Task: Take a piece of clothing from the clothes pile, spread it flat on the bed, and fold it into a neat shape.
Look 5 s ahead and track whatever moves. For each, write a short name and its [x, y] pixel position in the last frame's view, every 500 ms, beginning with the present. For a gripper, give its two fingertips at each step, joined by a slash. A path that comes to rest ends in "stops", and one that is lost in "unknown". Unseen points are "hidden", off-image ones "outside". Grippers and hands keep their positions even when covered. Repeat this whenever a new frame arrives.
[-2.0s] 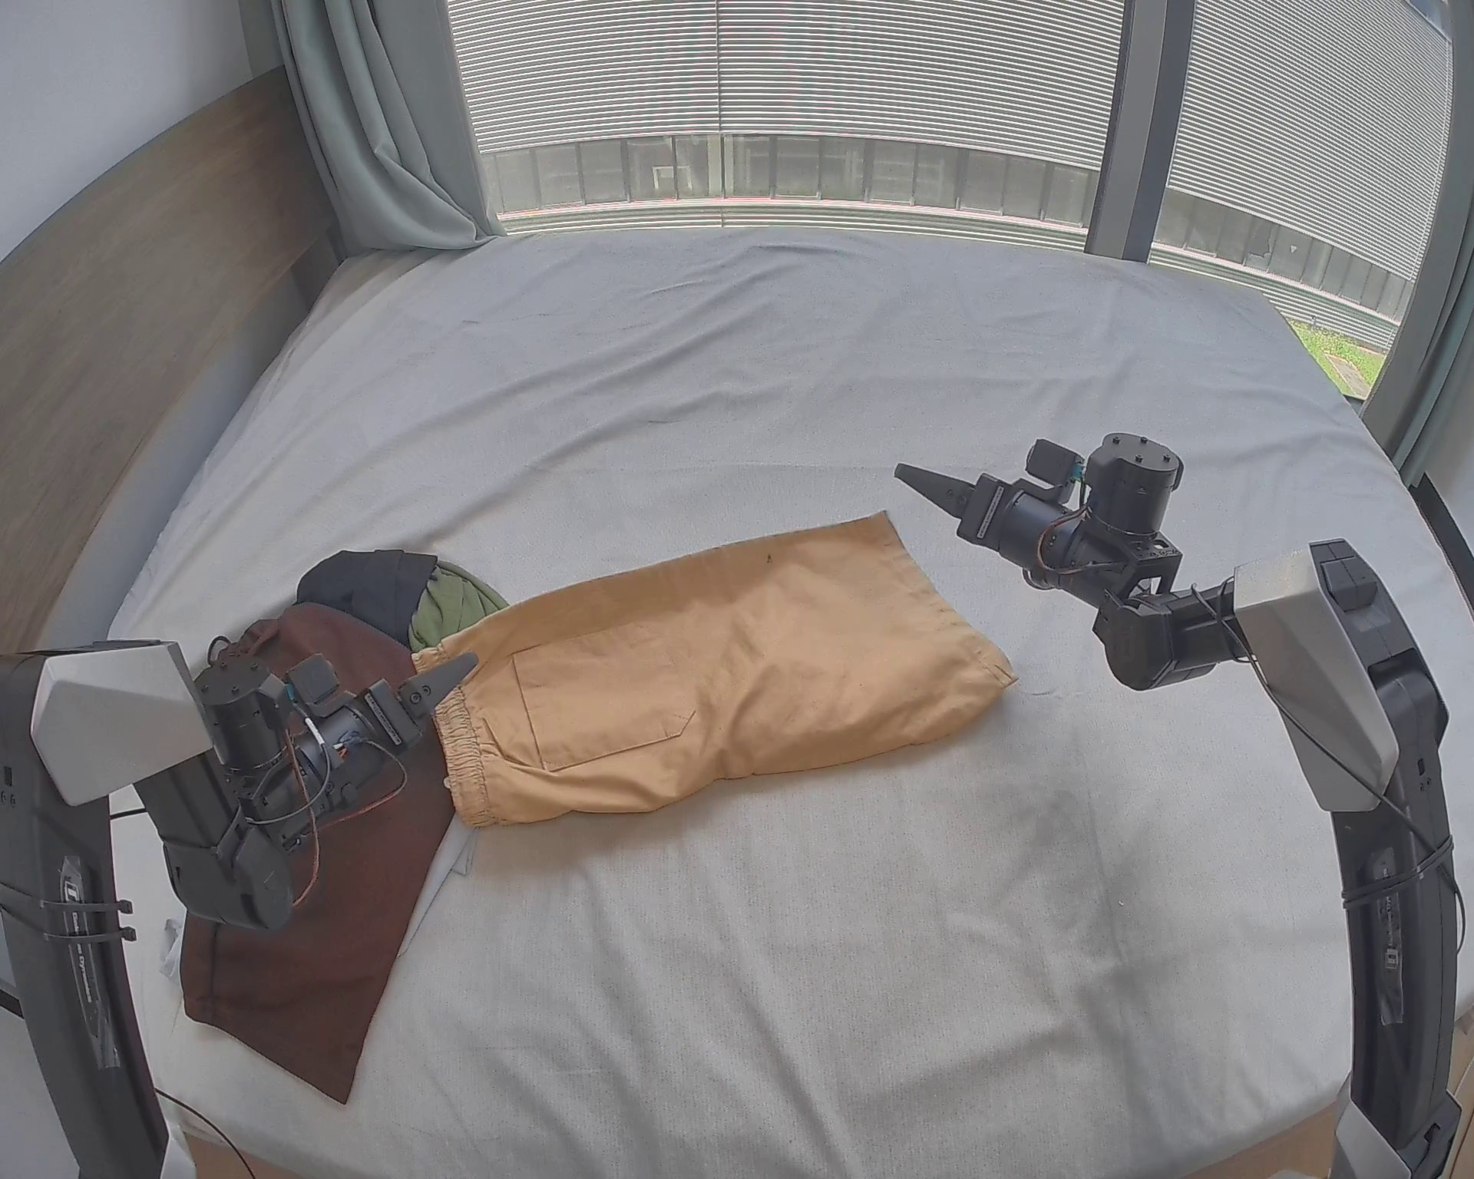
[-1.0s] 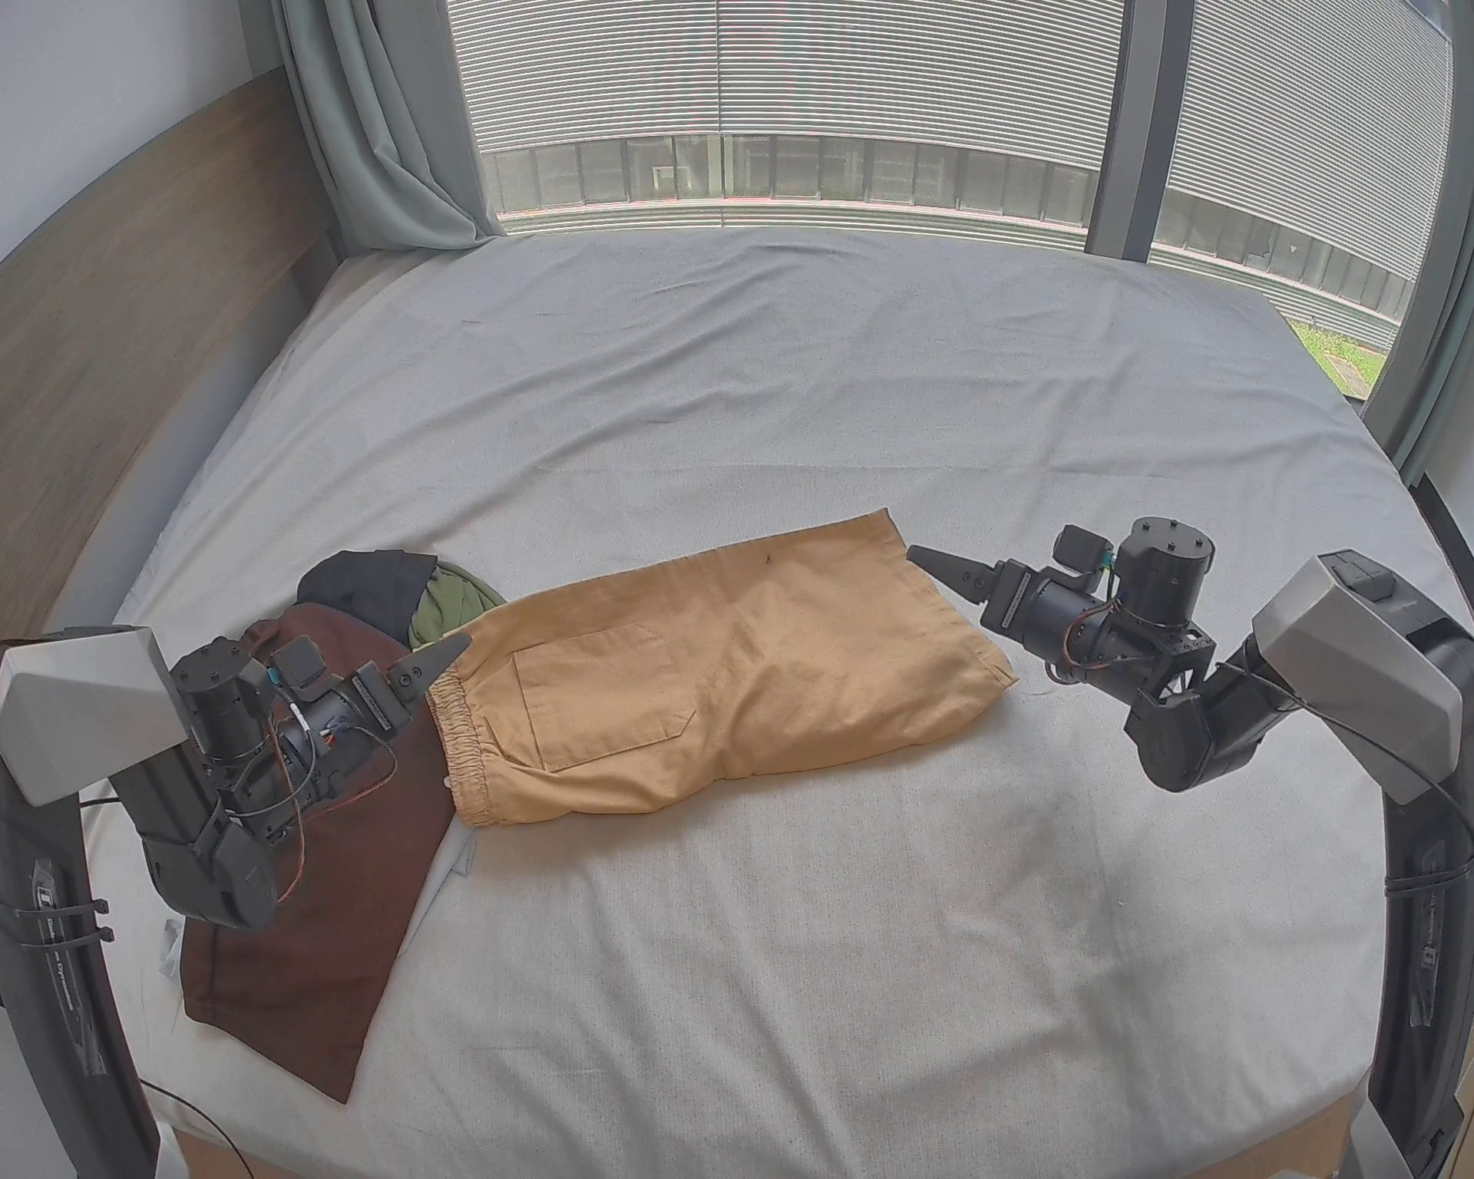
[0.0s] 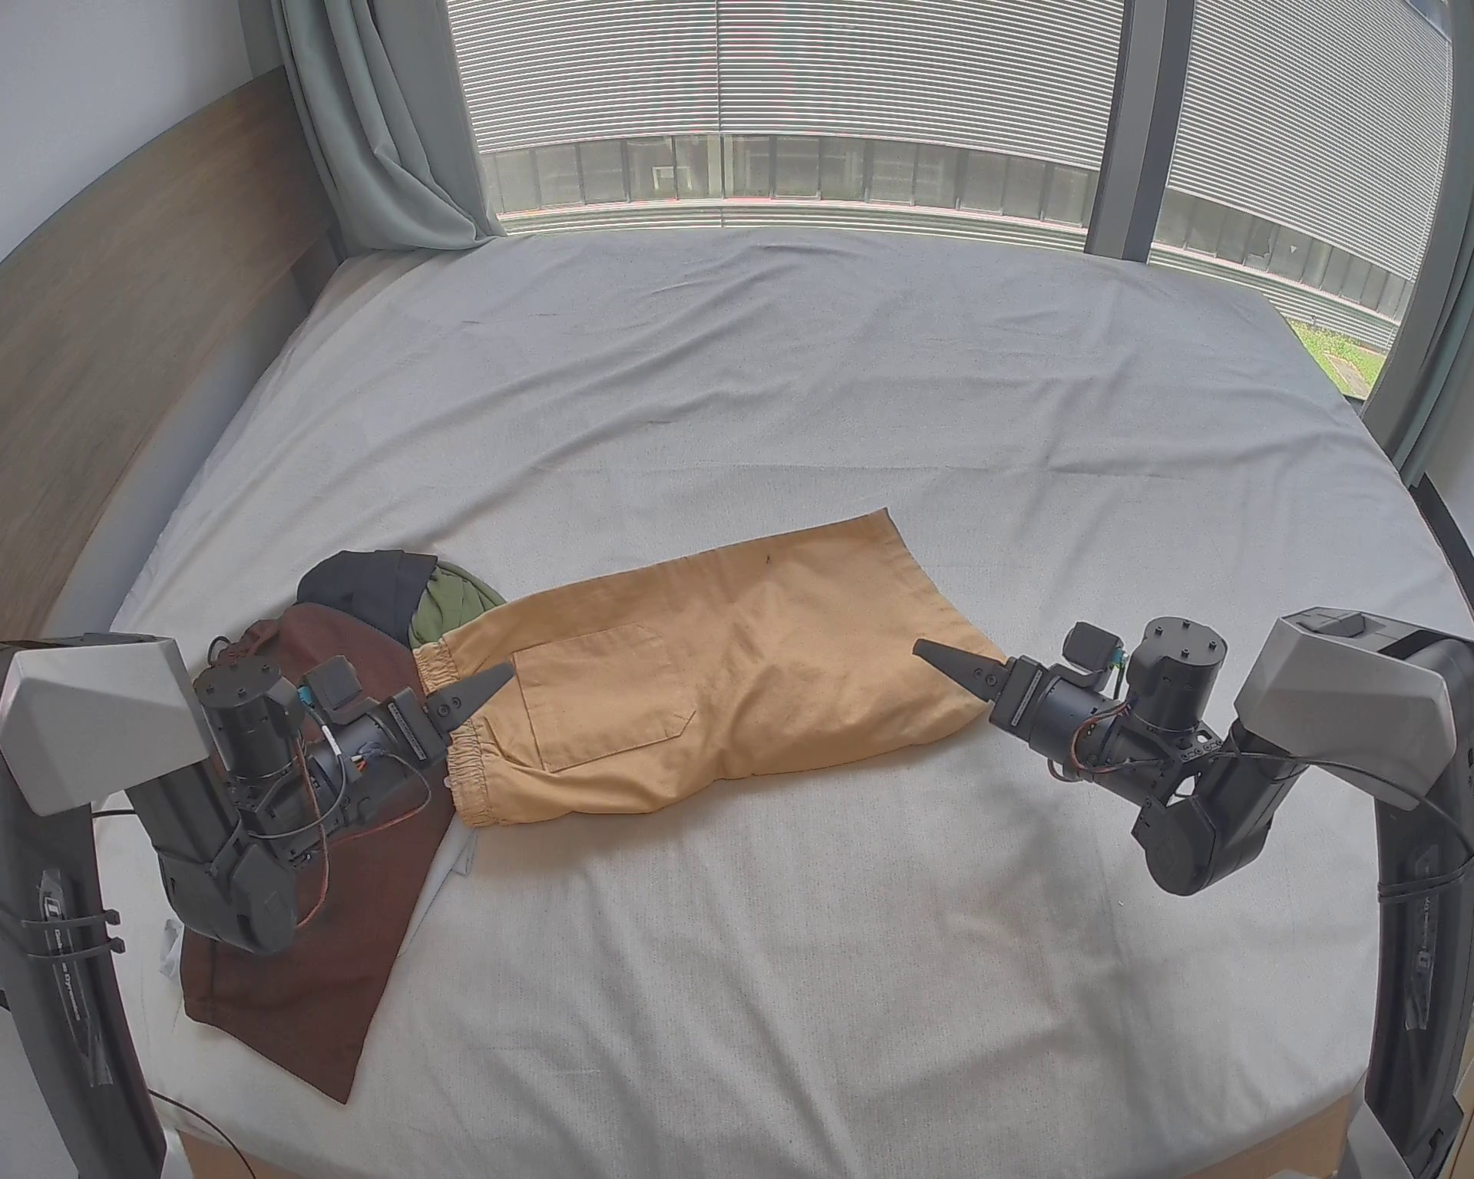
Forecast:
tan shorts: [716, 670] [716, 670] [716, 670] [716, 670] [716, 670] [716, 670] [716, 670] [717, 671] [722, 678] [740, 696] [770, 730]
robot's left gripper: [457, 702]/[510, 672] [466, 738]/[520, 707] [460, 741]/[515, 714] [456, 725]/[511, 698] [456, 722]/[511, 695] [457, 722]/[513, 695] [459, 722]/[515, 696] [458, 720]/[513, 693] stops
robot's right gripper: [920, 642]/[966, 669] [903, 672]/[950, 696] [901, 692]/[948, 715] [892, 721]/[940, 743] [833, 725]/[879, 750] [804, 701]/[850, 728] [797, 704]/[844, 731] [787, 710]/[832, 735] [818, 732]/[821, 733] [847, 750]/[850, 751] [876, 793]/[880, 795]

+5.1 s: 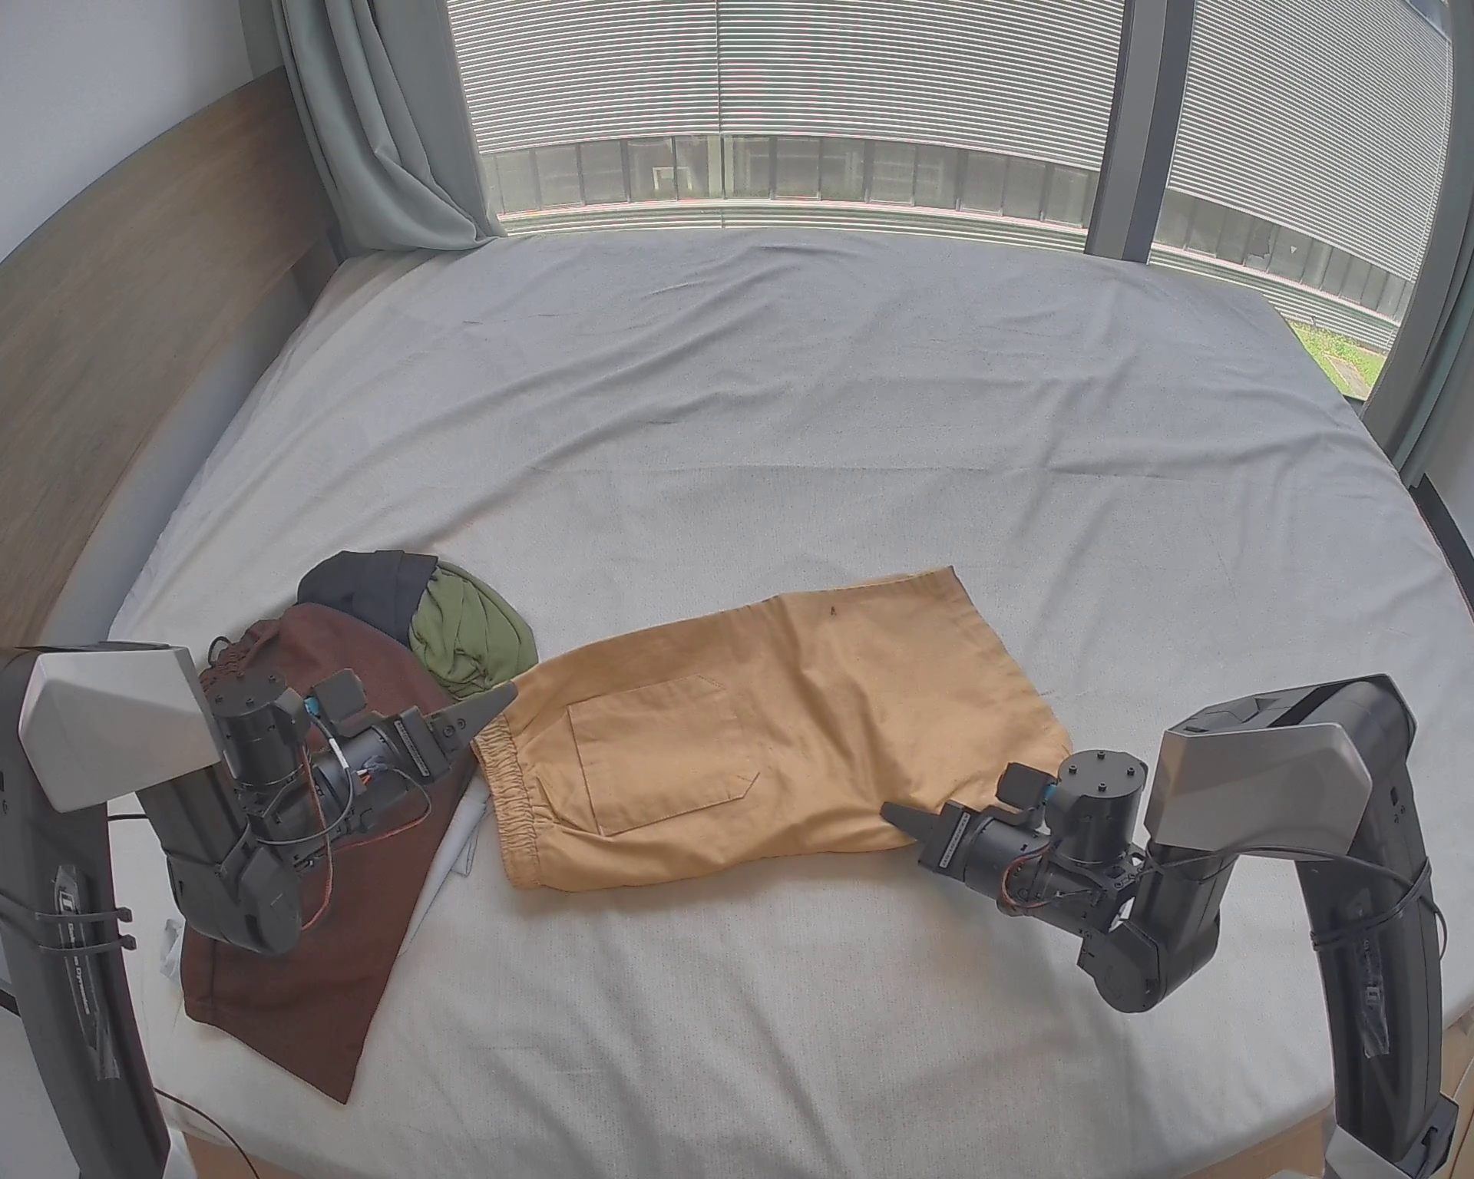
tan shorts: [776, 737] [798, 761] stops
robot's left gripper: [457, 713]/[514, 693] [463, 708]/[521, 691] [467, 707]/[526, 693] [476, 713]/[535, 703] [477, 710]/[537, 701] [477, 711]/[537, 702] [477, 712]/[537, 703] [474, 728]/[535, 719] [473, 754]/[533, 742] [487, 794]/[544, 776] [502, 816]/[557, 792]
robot's right gripper: [887, 803]/[891, 805] [917, 848]/[921, 849] [920, 850]/[924, 851] [892, 873]/[960, 887] [884, 889]/[946, 892] [898, 836]/[957, 847] [900, 847]/[961, 860] [899, 809]/[959, 812] stops

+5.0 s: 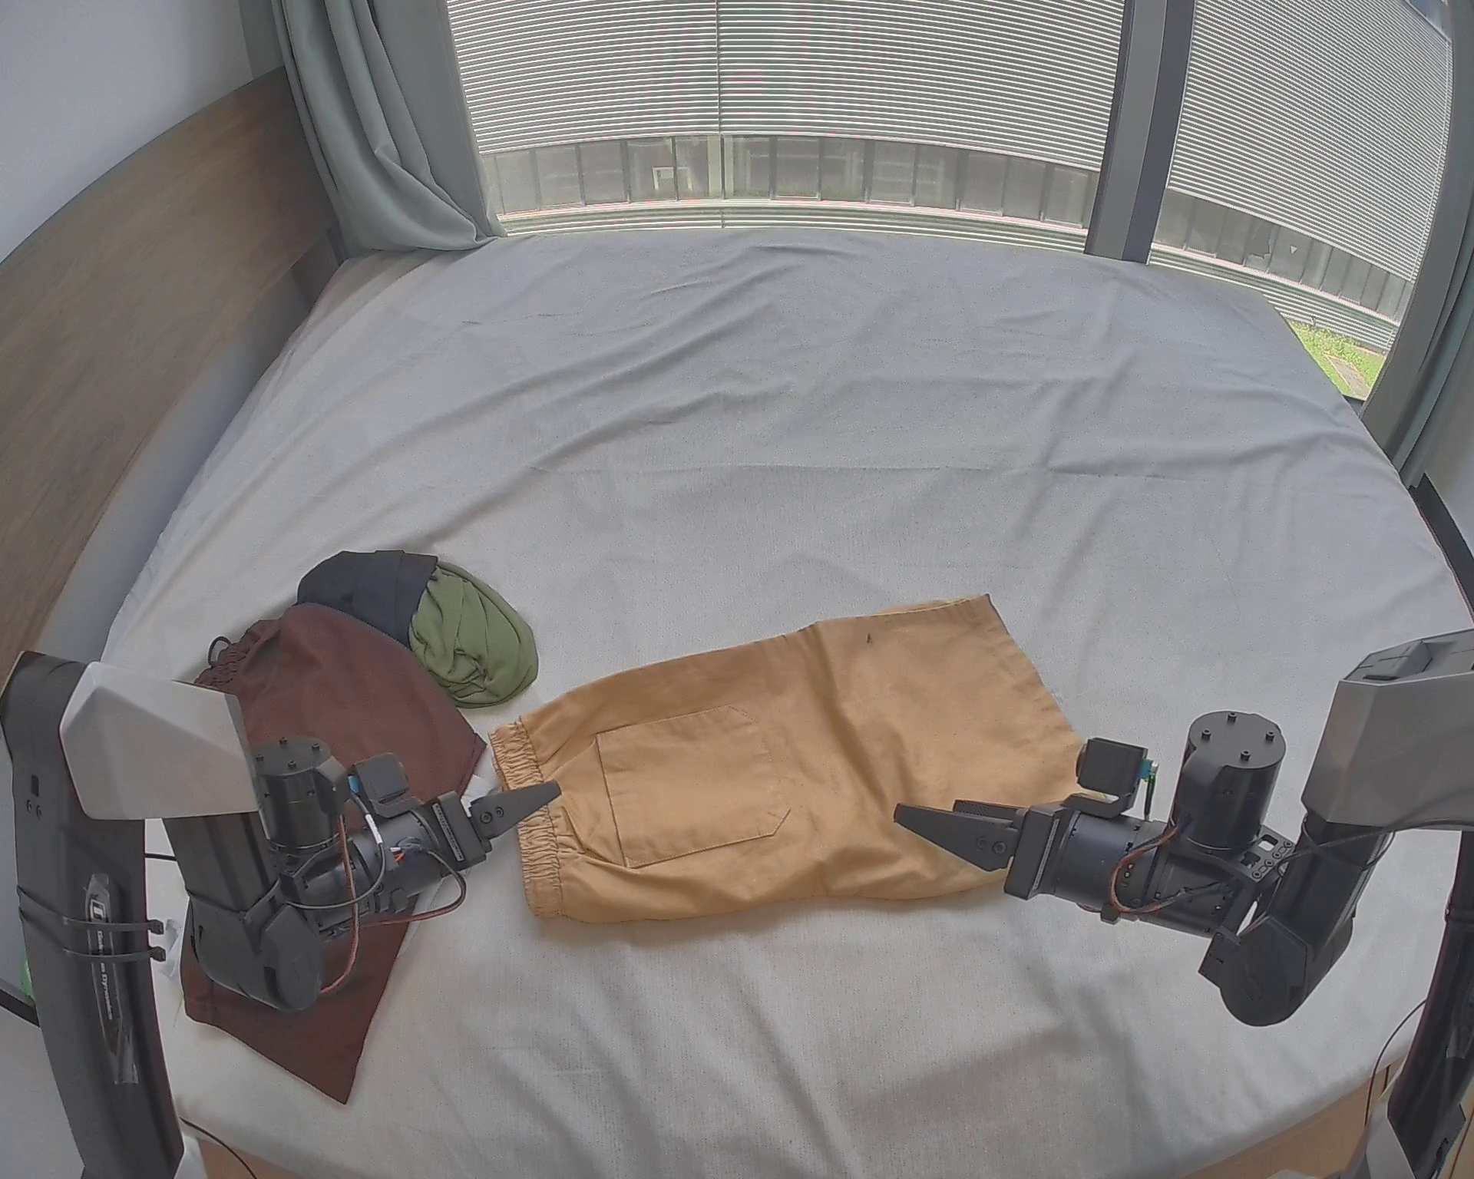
tan shorts: [804, 767] [804, 767] [804, 767] [804, 768] [801, 772] [790, 777] [773, 780] [750, 788] [719, 801] [698, 813] [708, 811]
robot's left gripper: [502, 816]/[557, 792] [522, 837]/[579, 813] [543, 832]/[598, 797] [557, 823]/[587, 804] [567, 824]/[574, 820] [548, 830]/[555, 827] [532, 823]/[539, 820] [502, 816]/[508, 813] [461, 828]/[467, 825] [437, 840]/[442, 837] [464, 816]/[469, 813]
robot's right gripper: [900, 807]/[957, 802] [897, 810]/[954, 804] [894, 817]/[952, 811] [894, 818]/[951, 812] [894, 822]/[953, 817] [894, 826]/[954, 817] [892, 829]/[952, 820] stops

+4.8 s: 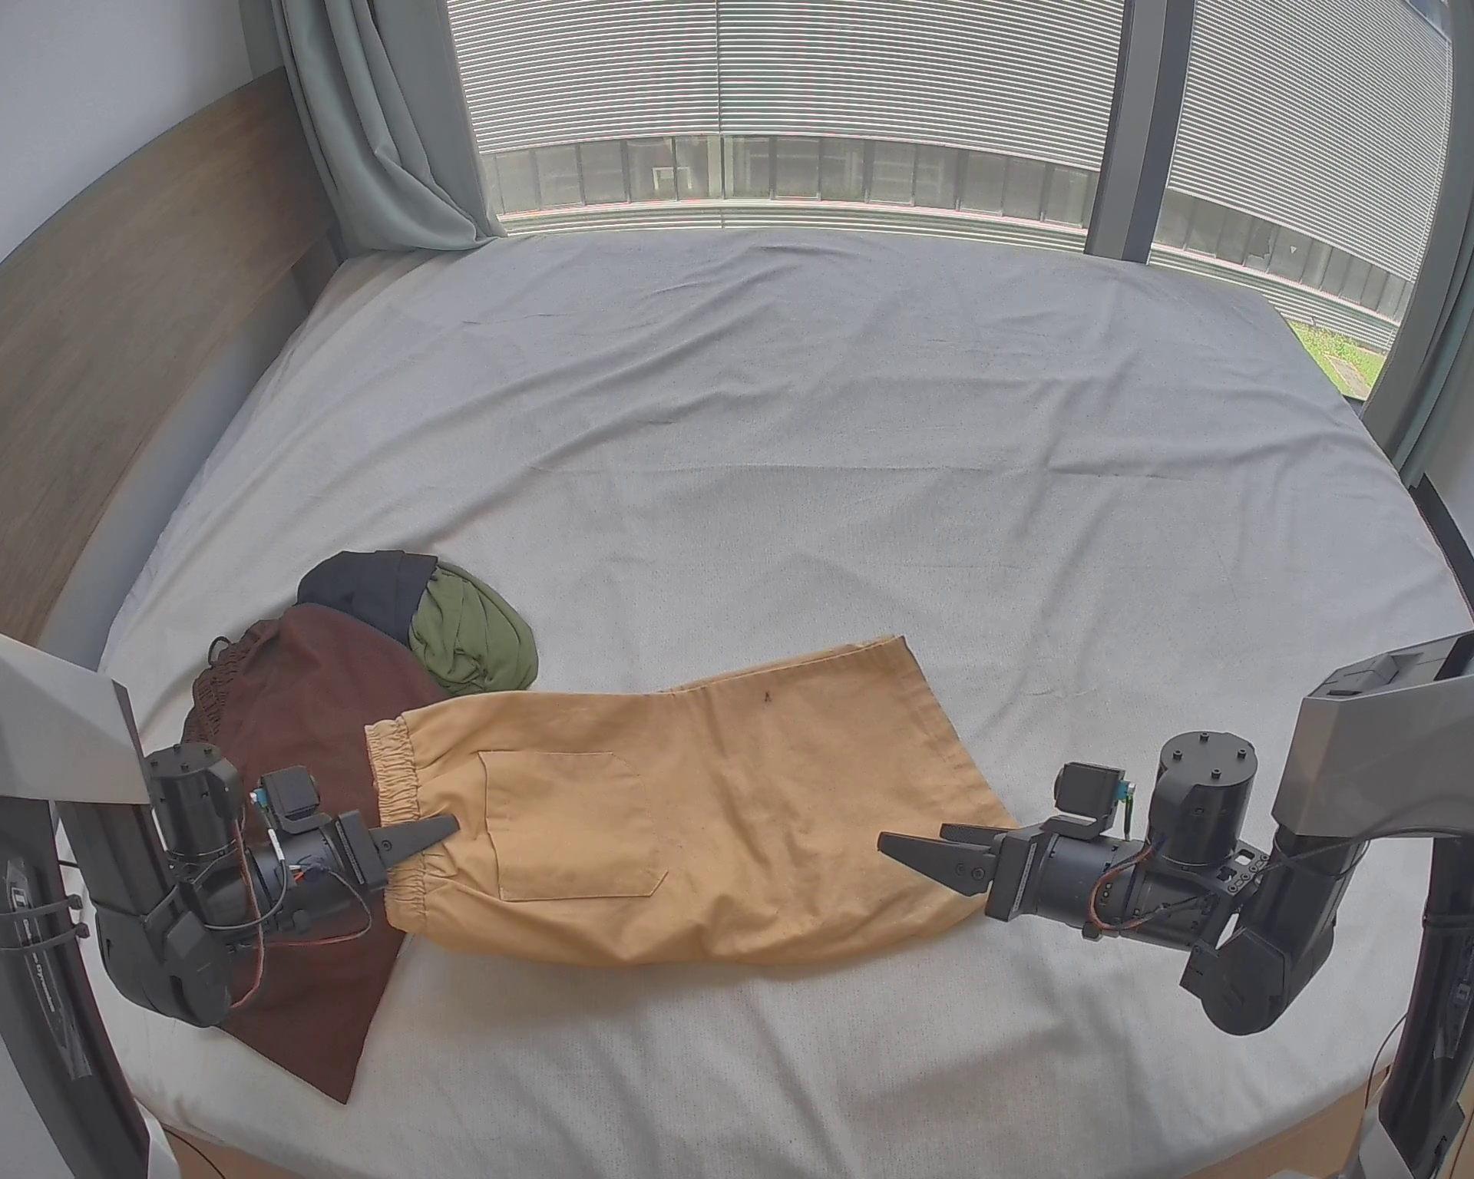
tan shorts: [700, 813] [721, 808] [746, 801] [769, 798] [789, 795] [802, 791] [816, 789] [829, 799] [834, 806] stops
robot's left gripper: [449, 829]/[454, 826] [495, 792]/[501, 788] [555, 758]/[560, 752] [603, 741]/[609, 735] [651, 730]/[656, 724] [696, 720]/[701, 713] [754, 724]/[759, 718] [821, 746]/[827, 740] [831, 769]/[843, 758] [802, 781]/[849, 737] [738, 752]/[783, 707]
robot's right gripper: [883, 836]/[944, 825] [883, 835]/[944, 824] [882, 838]/[942, 828] [881, 833]/[942, 823] [887, 803]/[946, 795] [908, 768]/[966, 765] [925, 742]/[981, 742] [929, 732]/[985, 733] [929, 732]/[984, 733] [922, 744]/[978, 744] [900, 793]/[958, 791]

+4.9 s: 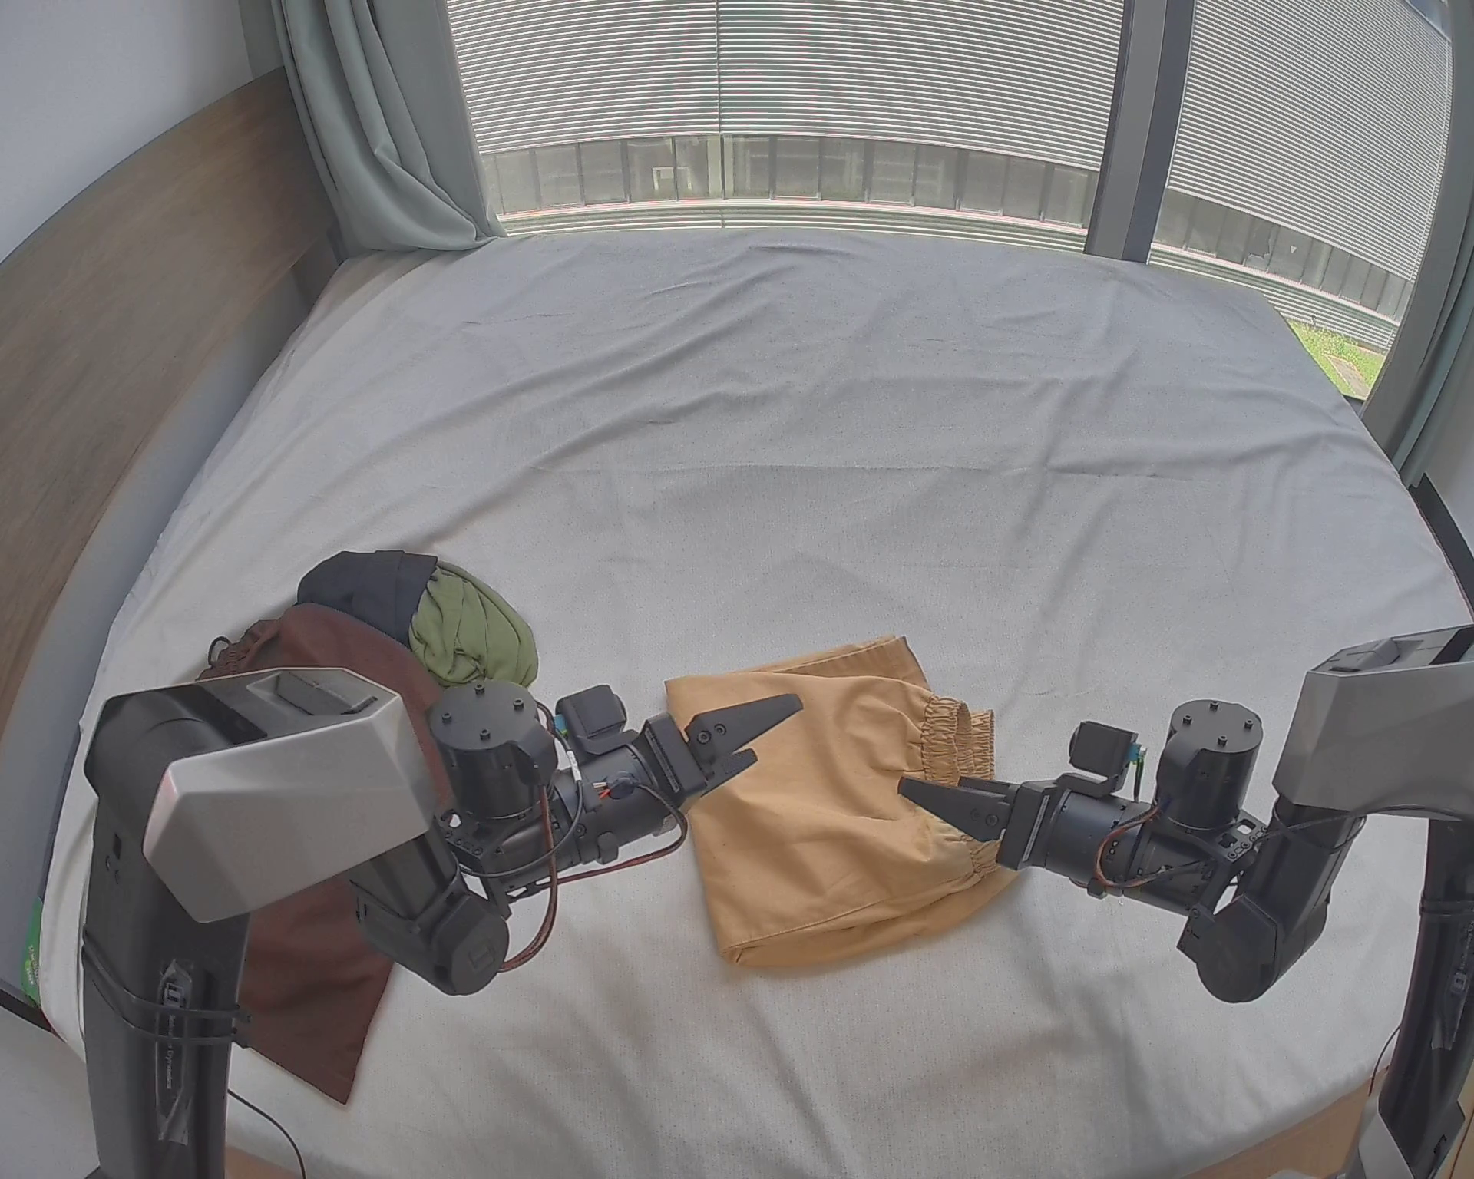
robot's left gripper: [752, 756]/[796, 708] [666, 740]/[709, 694] [603, 722]/[649, 681] [579, 707]/[632, 680] [569, 725]/[637, 732] [573, 729]/[643, 742] [571, 737]/[640, 753] [560, 744]/[626, 806] [562, 750]/[627, 818] [564, 756]/[628, 824] [567, 763]/[630, 831]
robot's right gripper: [904, 779]/[962, 777] [897, 839]/[957, 834] [895, 878]/[961, 863] [889, 843]/[954, 830] [887, 723]/[951, 729] [888, 709]/[953, 725] [891, 722]/[957, 736] [923, 733]/[991, 744] [969, 780]/[1038, 783] [956, 850]/[1024, 845] [916, 845]/[980, 851]

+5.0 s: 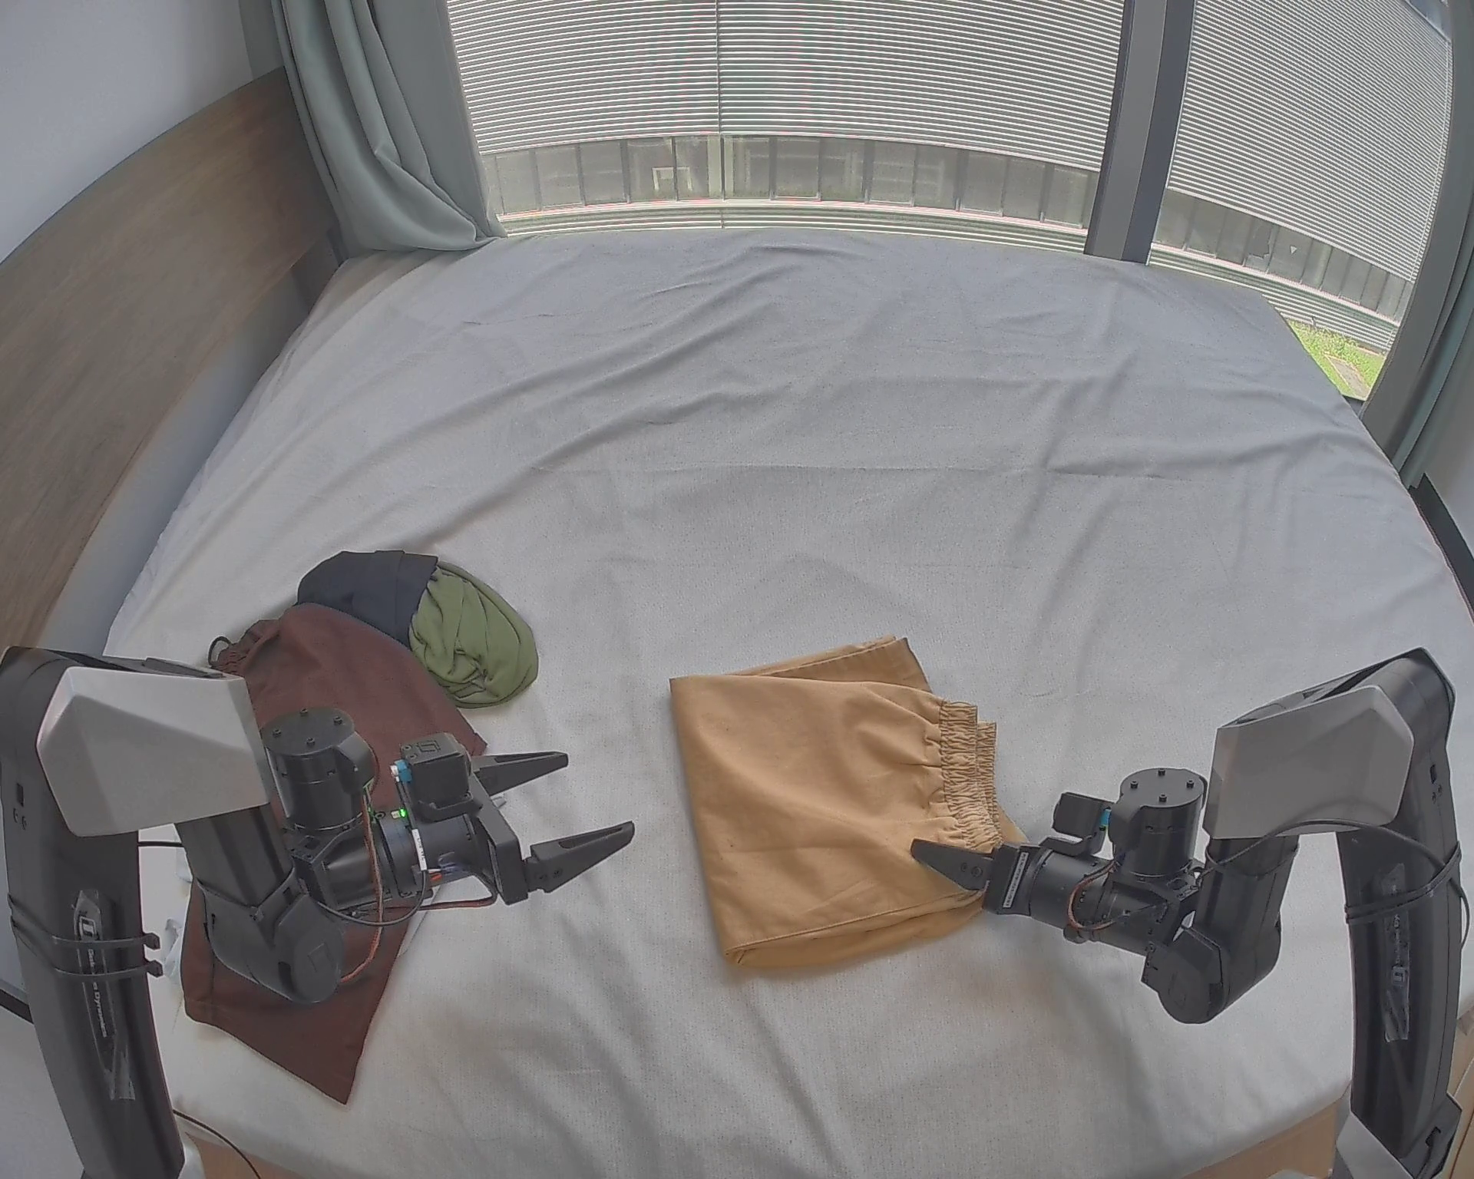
tan shorts: [841, 808] [841, 808] [841, 808] [841, 808] [840, 808] [838, 807] [835, 805] [830, 800] [825, 789] [819, 769] [825, 741]
robot's right gripper: [916, 845]/[980, 851] [906, 843]/[970, 849] [906, 845]/[970, 851] [918, 851]/[959, 854] [932, 852]/[943, 853] [927, 850]/[937, 851] [921, 837]/[932, 837] [917, 819]/[928, 819] [909, 792]/[920, 792] [889, 751]/[899, 751] [889, 696]/[898, 696]

